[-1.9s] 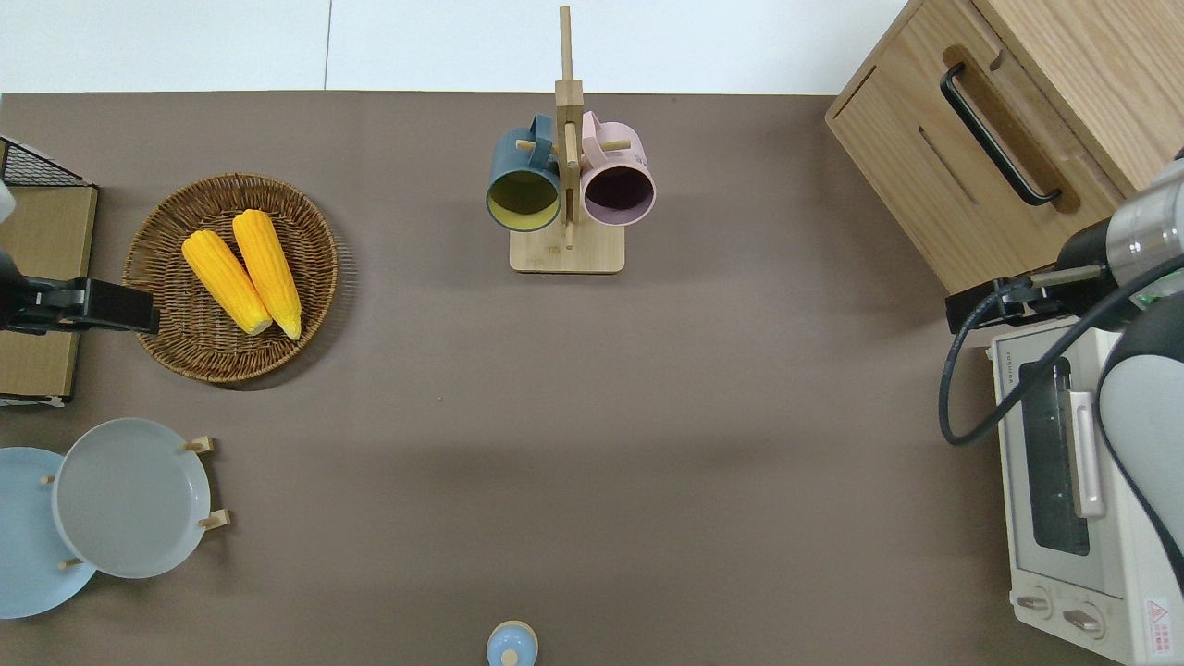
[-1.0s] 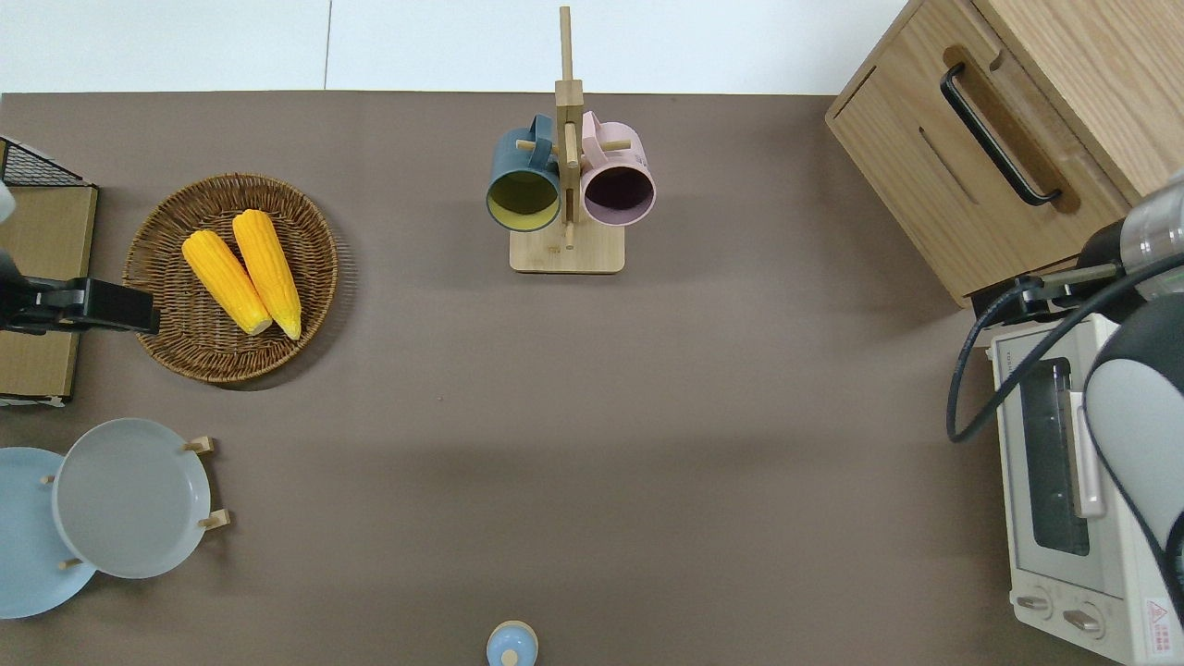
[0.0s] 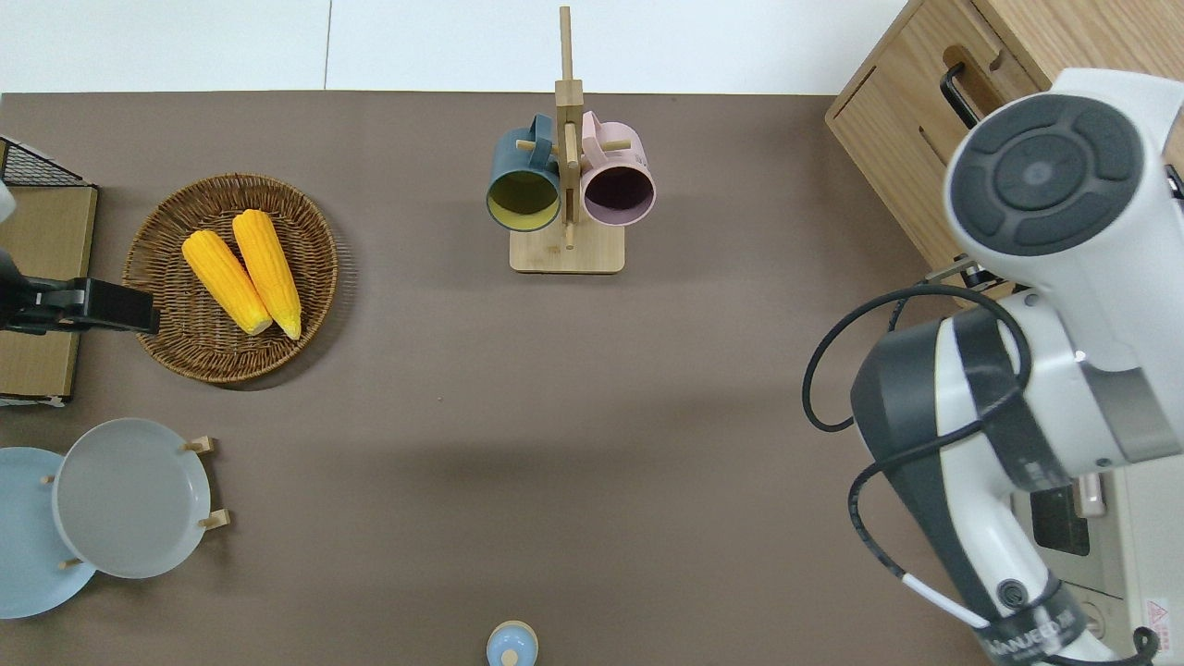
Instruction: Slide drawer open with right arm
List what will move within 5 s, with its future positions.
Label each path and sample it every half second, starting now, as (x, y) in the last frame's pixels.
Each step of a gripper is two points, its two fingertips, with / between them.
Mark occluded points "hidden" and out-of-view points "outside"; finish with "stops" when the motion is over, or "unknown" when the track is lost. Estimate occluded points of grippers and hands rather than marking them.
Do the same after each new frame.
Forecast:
wooden drawer with black handle: (1116, 78) (1116, 78) (1116, 78) (1116, 78) (1116, 78) (1116, 78) (1116, 78) (1112, 80) (1089, 94) (1044, 120) (1001, 145)
right gripper: (990, 250)/(968, 268) (1065, 146)/(1038, 163) (1065, 115)/(1040, 131) (1028, 121)/(1007, 135) (1006, 125)/(987, 138) (1016, 120)/(997, 133) (1014, 123)/(1000, 133) (1001, 134)/(995, 139) (978, 148)/(972, 154) (929, 177)/(923, 183) (881, 205)/(876, 211)

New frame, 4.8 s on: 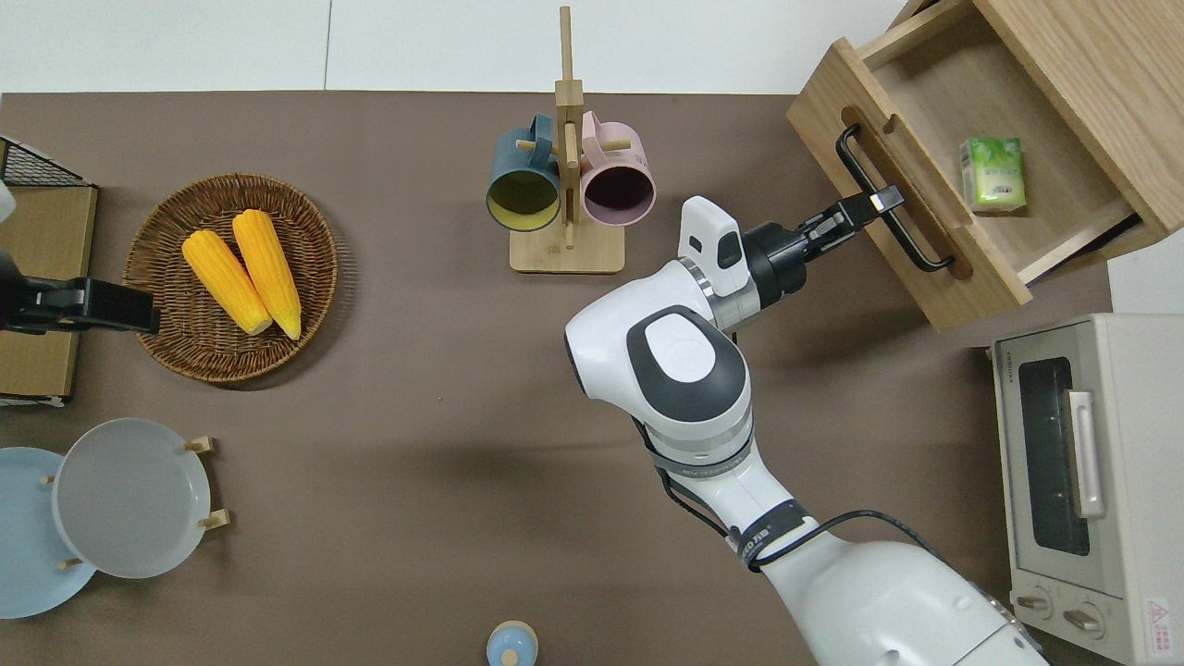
wooden drawer with black handle: (1018, 135) (976, 159) (934, 183) (924, 189) (913, 195) stops
small green carton: (993, 174) (954, 198) (914, 222) (904, 229) (895, 236) stops
right gripper: (899, 194)/(894, 200) (855, 221)/(850, 227) (810, 248)/(807, 253) (798, 255)/(794, 260) (786, 262)/(782, 267) (784, 263)/(781, 268) (784, 263)/(781, 268) (784, 263)/(781, 268) (784, 263)/(781, 268) (778, 262)/(772, 269) (760, 265)/(753, 274)

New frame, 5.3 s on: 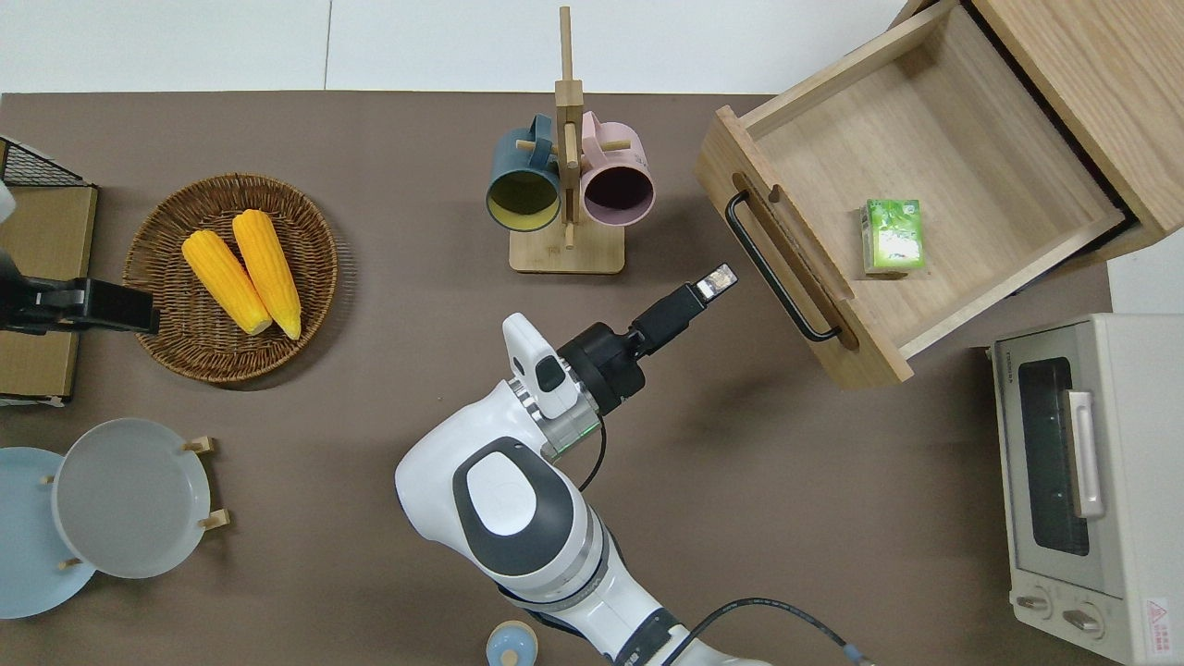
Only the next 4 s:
right gripper: (733, 274)/(725, 283) (741, 282)/(732, 292) (791, 300)/(775, 309) (828, 308)/(817, 319) (855, 310)/(855, 324) (913, 303)/(916, 318) (976, 294)/(978, 309) (1000, 291)/(1002, 306) (992, 289)/(994, 304)

